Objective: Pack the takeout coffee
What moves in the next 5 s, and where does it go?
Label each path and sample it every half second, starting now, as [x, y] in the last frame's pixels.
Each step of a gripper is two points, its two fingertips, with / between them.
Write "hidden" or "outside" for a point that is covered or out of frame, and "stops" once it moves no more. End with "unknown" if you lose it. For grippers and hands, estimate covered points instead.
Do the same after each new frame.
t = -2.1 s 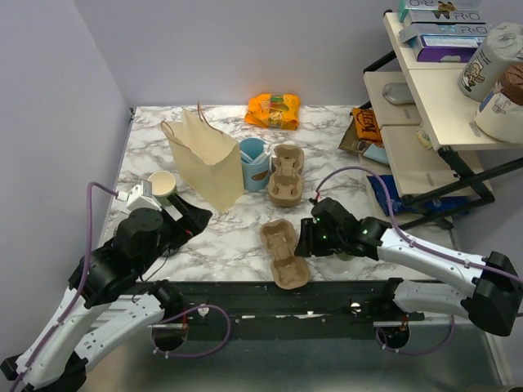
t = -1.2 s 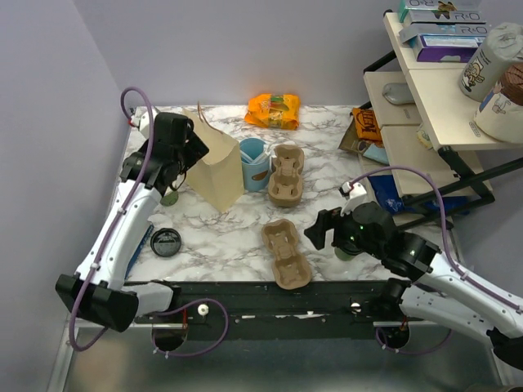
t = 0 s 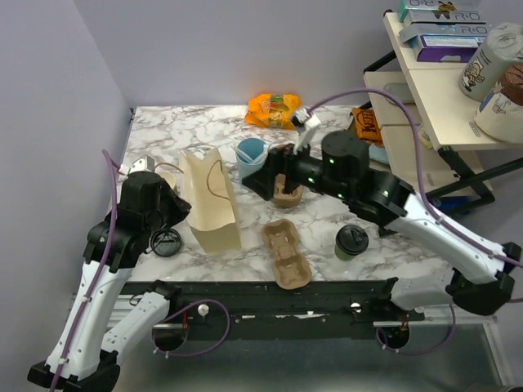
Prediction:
robot's left gripper: [189, 204]/[189, 204] [191, 204]/[191, 204] [192, 205]/[192, 205] [189, 206]/[189, 206] [190, 205]/[190, 205] [192, 206]/[192, 206] [173, 202]/[200, 189] [180, 189]/[182, 188] [186, 187]/[186, 187] [189, 185]/[189, 185] [189, 183]/[189, 183]
robot's right gripper: [243, 179]/[266, 165] [195, 170]/[227, 158] [192, 165]/[215, 157] [233, 169]/[233, 169] [240, 181]/[240, 181] [238, 191]/[238, 191] [240, 184]/[240, 184] [249, 183]/[249, 183] [263, 180]/[263, 180] [261, 200]/[272, 175] [290, 250]/[288, 218]

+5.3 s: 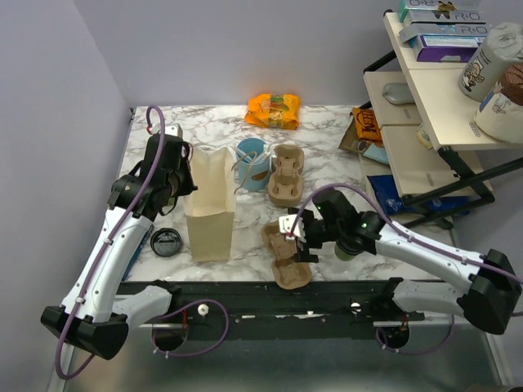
beige paper bag: [210, 203] [210, 202] [210, 203] [213, 202] [217, 203] [222, 205] [226, 206] [232, 207] [239, 207] [241, 208] [236, 209]
brown cardboard cup carrier: [286, 254] [286, 254] [287, 256] [295, 243] [287, 225] [255, 207] [239, 196] [245, 192] [248, 191] [248, 200] [246, 207]
robot's left gripper: [190, 182]/[190, 182] [190, 182]/[190, 182] [191, 182]/[191, 182] [194, 182]/[194, 182] [204, 181]/[204, 181] [214, 183]/[214, 183] [220, 183]/[220, 183] [228, 189]/[228, 189] [232, 188]/[232, 188] [229, 186]/[229, 186] [234, 188]/[234, 188]
robot's right gripper: [291, 256]/[287, 227] [287, 264]/[283, 240] [284, 261]/[282, 250] [285, 251]/[285, 238] [284, 215]/[283, 196] [233, 186]/[233, 175] [238, 203]/[238, 198] [243, 190]/[246, 185] [252, 192]/[258, 186] [252, 201]/[258, 193] [247, 208]/[253, 198]

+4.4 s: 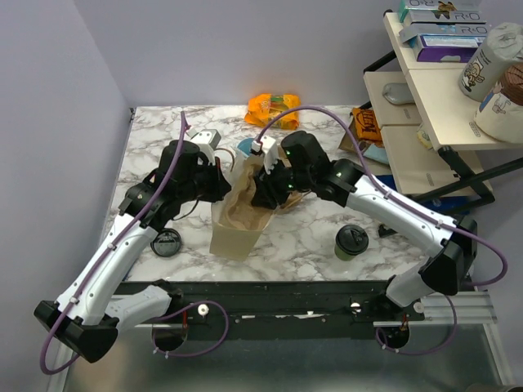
brown cardboard cup carrier: [248, 198] [246, 207] [247, 207] [245, 206] [244, 206] [242, 207] [237, 208] [231, 205] [235, 204] [243, 207] [251, 210]
robot's left gripper: [229, 186]/[229, 186] [233, 187]/[233, 187] [238, 188]/[238, 188] [235, 185]/[235, 185] [231, 184]/[231, 184] [229, 184]/[229, 184] [221, 184]/[221, 184] [218, 182]/[218, 182] [219, 183]/[219, 183] [216, 187]/[219, 185] [200, 199]/[222, 193]
robot's right gripper: [253, 201]/[259, 193] [247, 208]/[253, 199] [245, 203]/[252, 193] [243, 205]/[255, 189] [246, 193]/[262, 171] [274, 175]/[299, 154] [265, 171]/[293, 156] [269, 180]/[298, 169] [256, 182]/[285, 171] [265, 182]/[265, 182] [272, 173]/[272, 173]

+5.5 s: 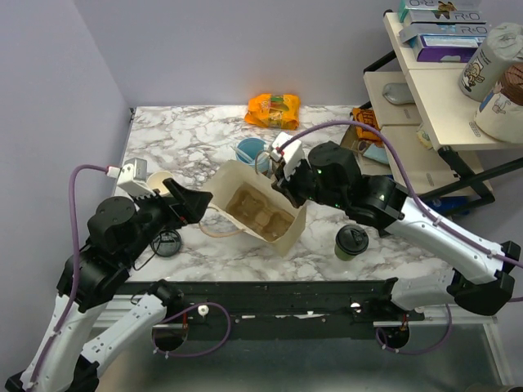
beige paper bag: [255, 207] [257, 220] [252, 239] [251, 247] [245, 247] [247, 218] [243, 226] [247, 224] stops
brown cardboard cup carrier: [259, 213] [262, 221] hidden hidden [249, 254] [252, 223] [248, 233] [250, 232] stops
robot's left gripper: [186, 197]/[210, 193] [184, 204]/[209, 204] [170, 220]/[195, 217] [170, 226]/[195, 222] [169, 226]/[194, 222] [172, 221]/[198, 216] [167, 215]/[194, 210] [169, 212]/[196, 207] [173, 210]/[199, 204] [178, 211]/[205, 206] [182, 211]/[209, 207]
robot's right gripper: [273, 184]/[273, 184] [265, 206]/[265, 206] [253, 244]/[253, 244] [254, 237]/[254, 237] [258, 215]/[258, 215] [254, 197]/[254, 197] [249, 196]/[249, 196] [252, 189]/[267, 163] [307, 191]/[330, 173] [331, 226]/[358, 230] [358, 235]/[380, 241]

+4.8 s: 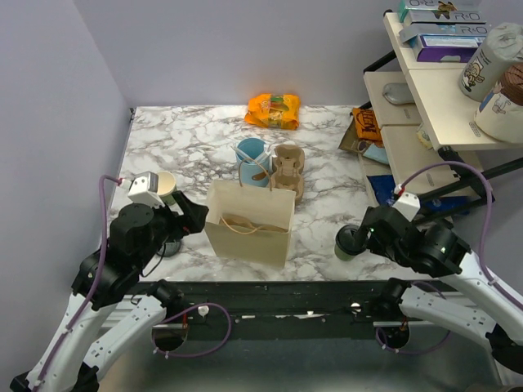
green coffee cup with black lid: [351, 243] [351, 243] [351, 243] [350, 242] [347, 239] [346, 238] [346, 233] [348, 205] [324, 186] [286, 185] [260, 188]
robot's left gripper: [180, 212]/[206, 207] [187, 207]/[213, 202] [190, 204]/[216, 200] [192, 205]/[218, 200] [192, 205]/[218, 200] [192, 205]/[218, 200] [192, 205]/[218, 200] [188, 206]/[214, 201] [184, 207]/[211, 200] [190, 206]/[215, 199] [192, 208]/[217, 202]
robot's right gripper: [356, 234]/[379, 241] [358, 232]/[377, 238] [357, 231]/[371, 235] [360, 233]/[369, 235] [361, 234]/[363, 234] [360, 234]/[362, 234] [361, 228]/[362, 229] [371, 198]/[372, 199] [350, 176]/[351, 177] [306, 173]/[308, 173] [278, 173]/[280, 173]

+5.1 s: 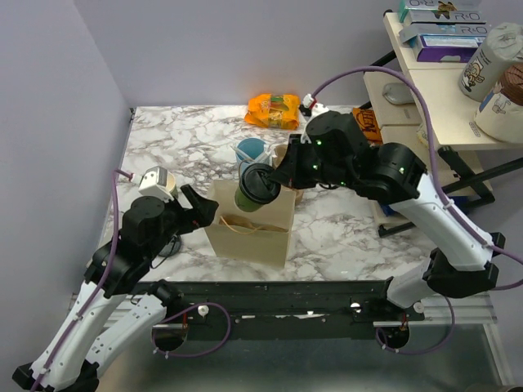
green coffee cup with black lid: [257, 188] [239, 194] [235, 201] [232, 208] [233, 215] [233, 220] [233, 221] hidden hidden hidden hidden
robot's left gripper: [191, 209]/[216, 202] [185, 210]/[210, 203] [180, 209]/[205, 202] [181, 209]/[206, 201] [182, 208]/[208, 201] [193, 212]/[218, 206] [200, 212]/[225, 208] stops
robot's right gripper: [274, 175]/[276, 175] [254, 183]/[256, 183] [246, 193]/[247, 193] [244, 201]/[245, 201] [244, 210]/[246, 209] [243, 214]/[244, 214] [240, 219]/[241, 219] [241, 217]/[242, 217] [238, 217]/[239, 217] [235, 218]/[242, 217] [234, 218]/[246, 216]

